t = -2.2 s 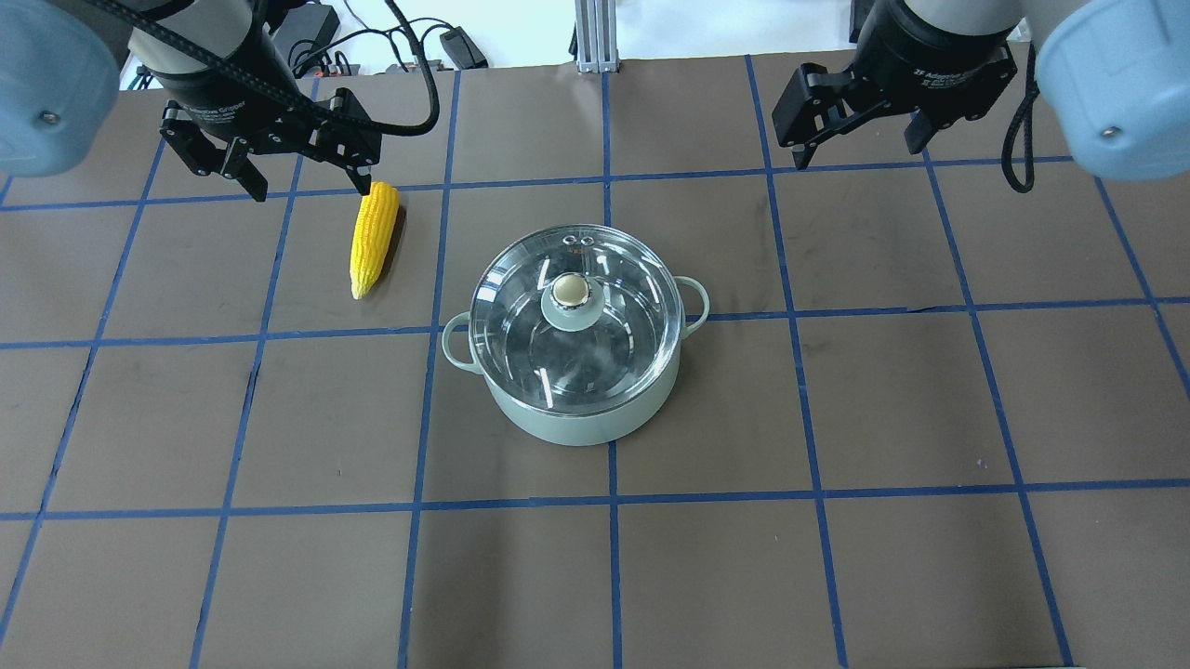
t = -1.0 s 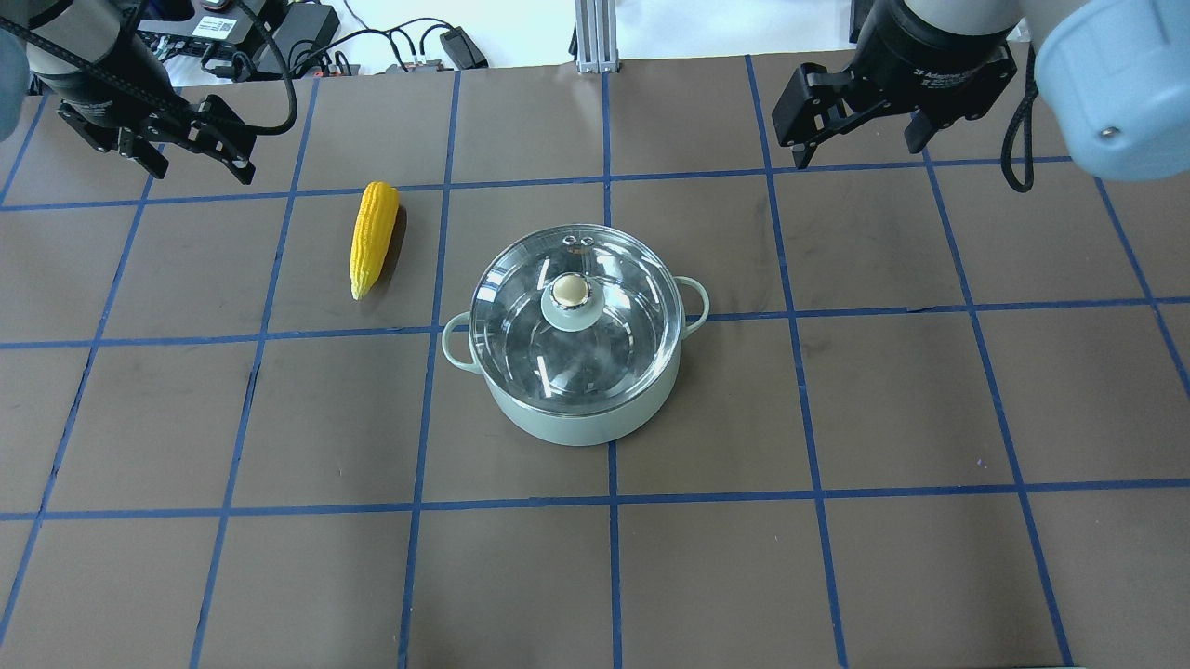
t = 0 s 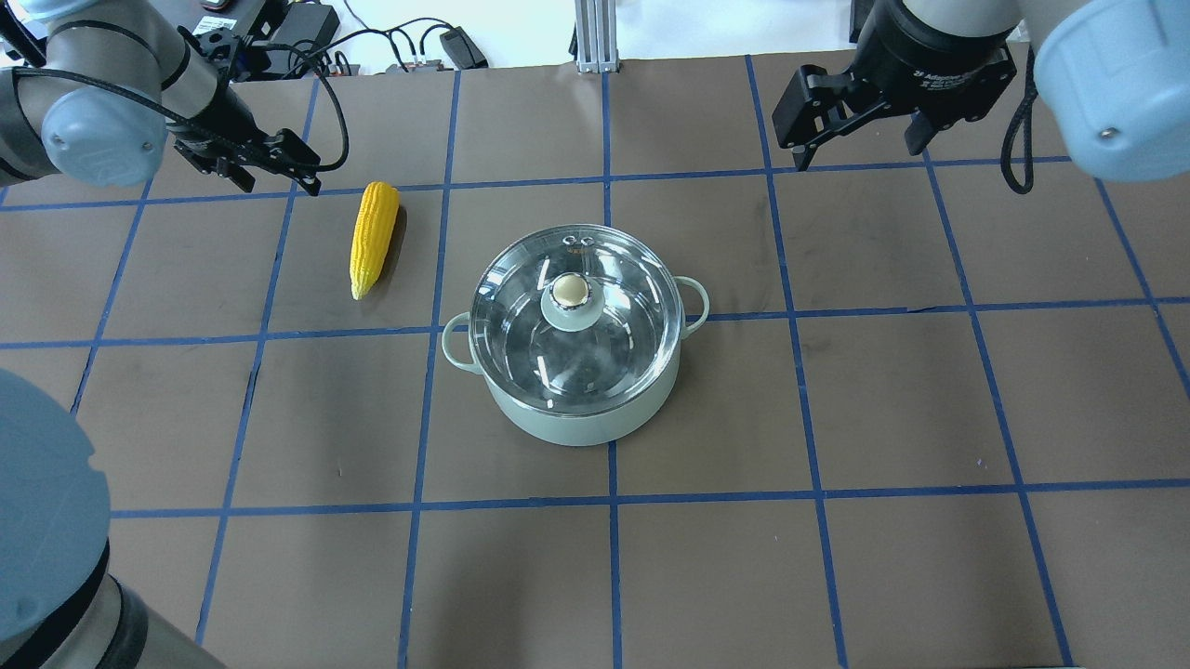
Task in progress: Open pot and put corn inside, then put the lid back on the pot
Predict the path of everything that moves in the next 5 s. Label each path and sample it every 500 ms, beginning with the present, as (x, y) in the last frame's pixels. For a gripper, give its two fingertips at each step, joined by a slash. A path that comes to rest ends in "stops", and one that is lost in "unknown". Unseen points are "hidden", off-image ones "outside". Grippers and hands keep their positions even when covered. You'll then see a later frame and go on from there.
yellow corn cob: (374, 238) (374, 238) (374, 238) (374, 238) (371, 237) (350, 232) (329, 227) (291, 222) (246, 218) (213, 216) (217, 217)
robot's left gripper: (254, 186)/(316, 189) (286, 203)/(342, 203) (319, 207)/(372, 204) (340, 213)/(392, 212) (349, 224)/(400, 222) (363, 230)/(394, 229) (332, 214)/(359, 215) (279, 208)/(304, 207) (220, 202)/(250, 201) stops
robot's right gripper: (802, 161)/(906, 147) (802, 162)/(906, 148) (802, 163)/(906, 149) (802, 163)/(906, 149) (810, 159)/(914, 145) (826, 162)/(932, 144) (829, 163)/(935, 146) (844, 201)/(950, 179) (826, 220)/(926, 196) (845, 223)/(942, 188) (848, 224)/(947, 190)

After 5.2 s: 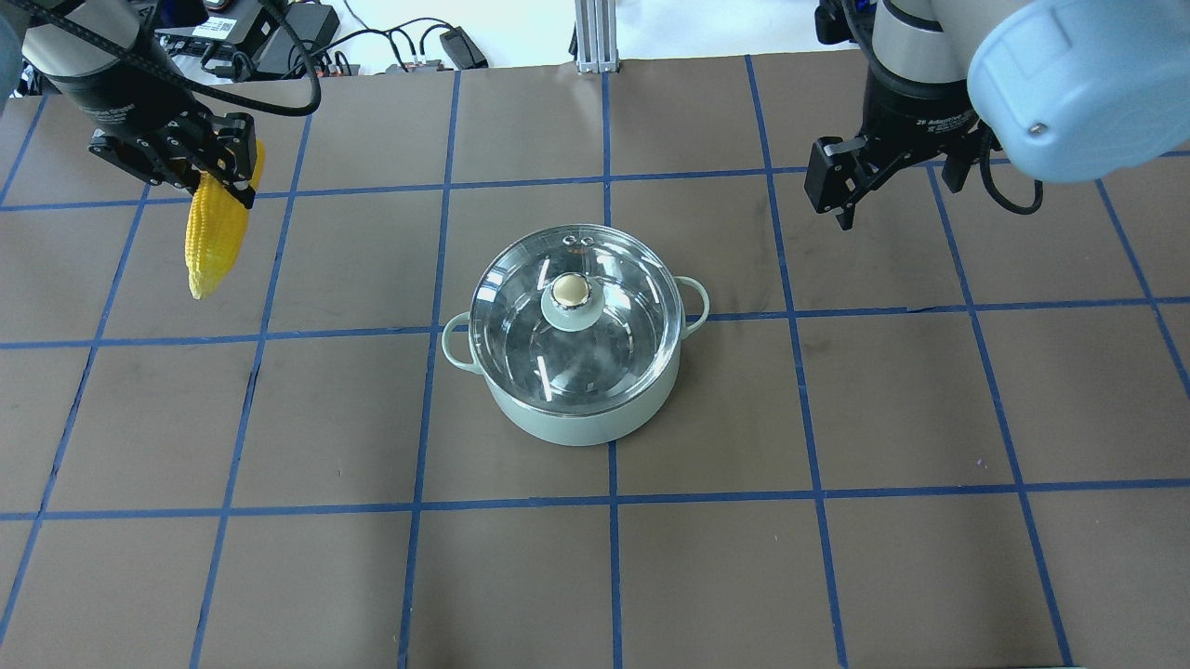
yellow corn cob: (219, 217) (220, 217) (221, 217) (221, 217) (223, 217) (223, 217) (225, 217) (244, 216) (256, 216) stops
robot's left gripper: (218, 204)/(250, 202) (218, 203)/(250, 201) (219, 204)/(251, 202) (220, 204)/(251, 202) (221, 204)/(252, 202) (221, 203)/(253, 201) (223, 203)/(254, 202) (242, 202)/(273, 201) (255, 201)/(287, 201) stops
robot's right gripper: (847, 221)/(947, 187) (851, 191)/(953, 157) (852, 186)/(955, 152) stops

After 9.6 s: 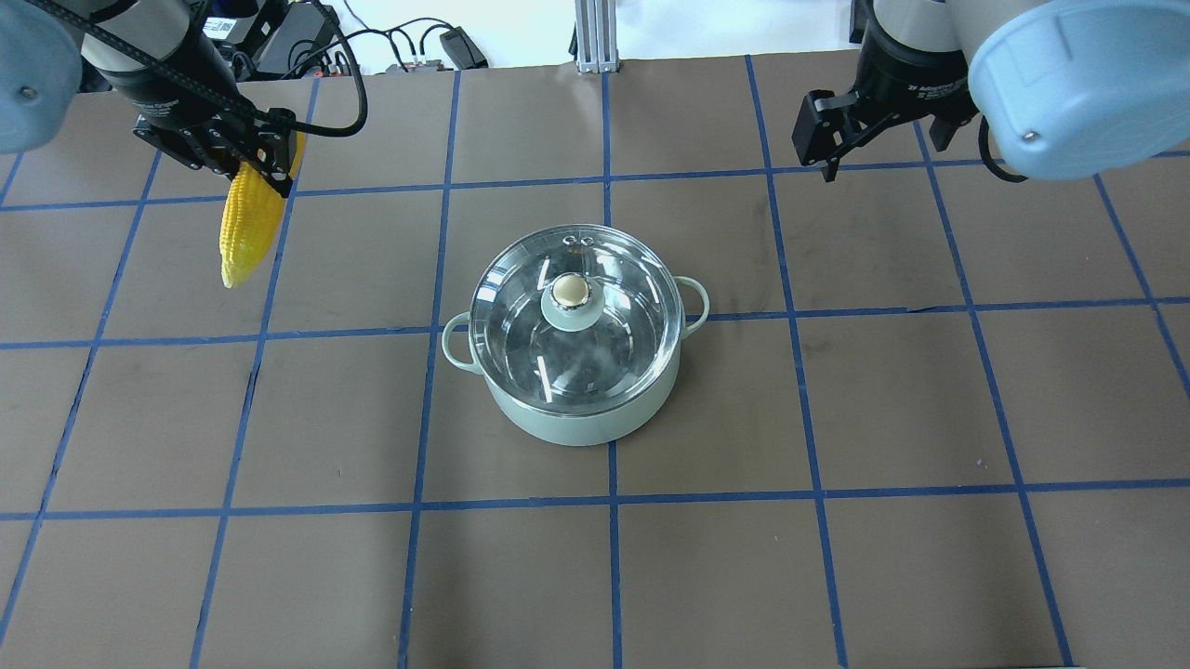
glass pot lid with knob: (575, 318) (575, 318) (575, 318) (575, 318) (575, 318) (575, 318) (575, 318) (577, 318) (582, 318) (584, 312) (597, 272)
robot's right gripper: (833, 171)/(935, 143) (764, 184)/(859, 168) (676, 190)/(765, 185) (609, 207)/(693, 201) (572, 247)/(654, 235) (544, 278)/(622, 265) (537, 293)/(612, 278) (548, 297)/(608, 285) (564, 306)/(608, 295) (565, 301)/(606, 291) (575, 254)/(620, 242)

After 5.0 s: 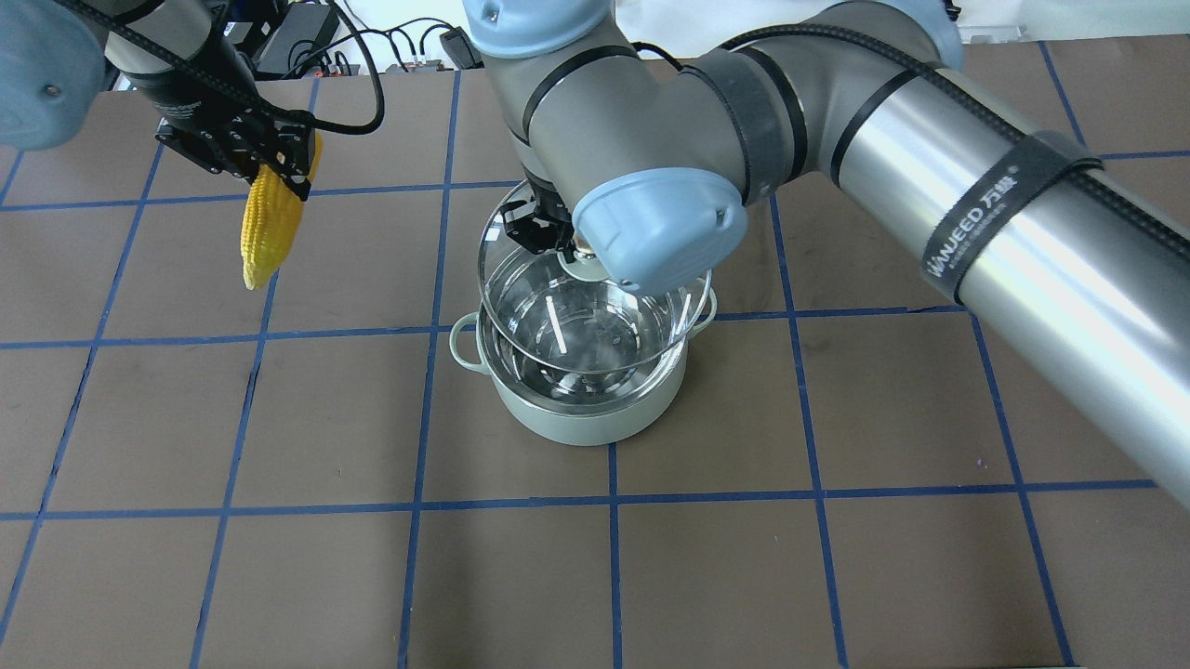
yellow corn cob: (275, 210) (387, 251) (498, 293) (553, 315) (564, 324) (575, 334) (568, 336) stops
glass pot lid with knob: (595, 273) (680, 229) (765, 185) (818, 163) (847, 160) (876, 156) (885, 157) (887, 158) (887, 158) (881, 158) (792, 192)
robot's left gripper: (275, 193)/(306, 194) (385, 212)/(416, 210) (503, 269)/(534, 267) (565, 286)/(593, 283) (566, 307)/(599, 304) (540, 304)/(614, 299) (462, 231)/(539, 232) (299, 139)/(382, 141) (190, 126)/(278, 138) (171, 132)/(264, 138) (179, 147)/(272, 151)
robot's right gripper: (574, 255)/(619, 243) (674, 184)/(723, 173) (759, 154)/(809, 145) (808, 140)/(858, 131) (830, 136)/(881, 126) (858, 135)/(909, 126) (869, 137)/(920, 128) (870, 137)/(921, 128) (870, 137)/(921, 128) (865, 137)/(917, 128) (782, 152)/(833, 145)

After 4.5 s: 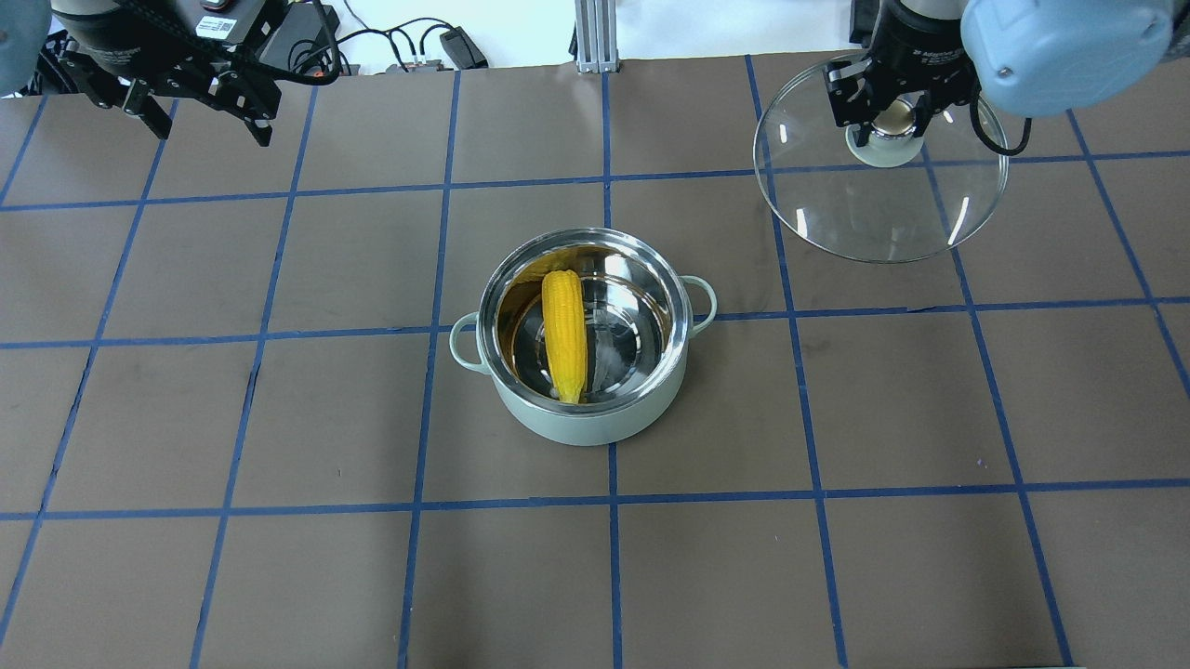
glass pot lid with knob: (881, 158) (792, 192) (702, 227) (617, 260) (594, 280) (580, 295) (580, 303) (580, 312) stops
robot's left gripper: (171, 132)/(264, 138) (179, 147)/(272, 151) (182, 150)/(274, 154) (183, 153)/(275, 156) (184, 154)/(276, 157) (186, 155)/(277, 159) (188, 160)/(279, 163) (190, 160)/(280, 164) (194, 166)/(284, 170) stops
robot's right gripper: (865, 137)/(916, 128) (782, 152)/(832, 145) (667, 200)/(715, 196) (600, 235)/(647, 235) (570, 255)/(615, 259) (565, 267)/(608, 272) (566, 277)/(609, 282) (564, 286)/(607, 291) (567, 294)/(610, 298) stops

